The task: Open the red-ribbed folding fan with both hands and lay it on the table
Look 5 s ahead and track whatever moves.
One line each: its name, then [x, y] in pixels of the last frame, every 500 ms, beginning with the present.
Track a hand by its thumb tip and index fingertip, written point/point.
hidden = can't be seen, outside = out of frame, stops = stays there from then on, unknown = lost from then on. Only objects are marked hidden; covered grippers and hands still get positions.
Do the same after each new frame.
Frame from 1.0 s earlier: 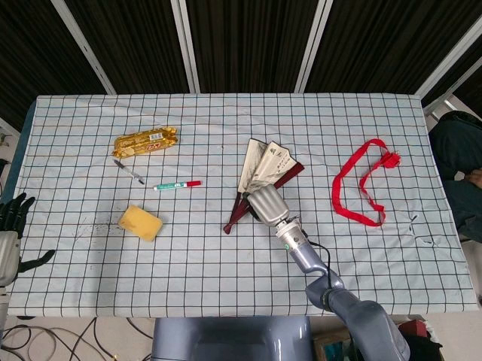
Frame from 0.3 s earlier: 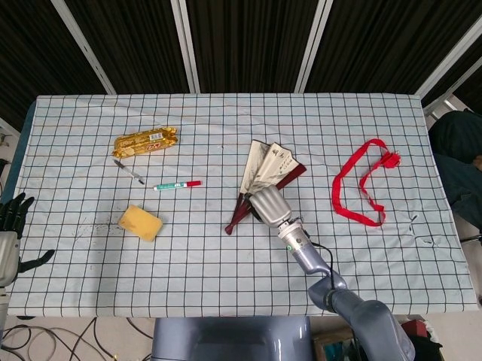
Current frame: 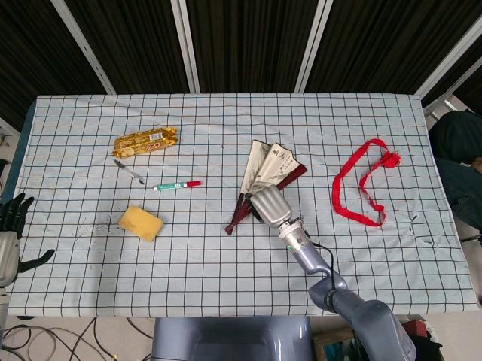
red-ribbed folding fan: [266, 181] [260, 178] [242, 180] [230, 174] [224, 164] [216, 155] [212, 154] [201, 162] [201, 164] [205, 157] [236, 148]
left robot hand: [53, 251]/[33, 198] [56, 251]/[35, 198] [65, 243]/[44, 189] [100, 216]/[88, 164] [121, 194]/[117, 158] [152, 171]/[151, 147] [170, 162]/[172, 143] [186, 166]/[189, 150] [187, 169]/[188, 151] [179, 160]/[180, 151] [172, 156]/[173, 149]
right robot hand: [250, 208]/[247, 199] [243, 201]/[241, 195] [225, 188]/[224, 181] [220, 176]/[219, 170] [216, 163]/[216, 157] [207, 154]/[207, 148] [203, 153]/[203, 147] [192, 162]/[192, 156] [190, 165]/[190, 158] [218, 160]/[217, 153] [268, 154]/[267, 146]

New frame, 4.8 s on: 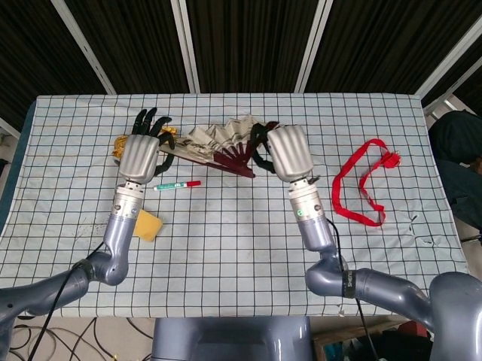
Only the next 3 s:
red-ribbed folding fan: [225, 147] [251, 149] [267, 154] [270, 160] [268, 166] [254, 178] [246, 187]
left robot hand: [172, 154]/[172, 147] [173, 159]/[173, 152] [173, 163]/[174, 157] [176, 172]/[176, 165] [178, 180]/[178, 173] [175, 192]/[176, 184] [165, 215]/[169, 190]
right robot hand: [255, 153]/[254, 145] [287, 155]/[288, 148] [308, 161]/[309, 154] [313, 171]/[314, 165] [319, 182]/[319, 167] [331, 202]/[331, 158] [344, 215]/[347, 164]

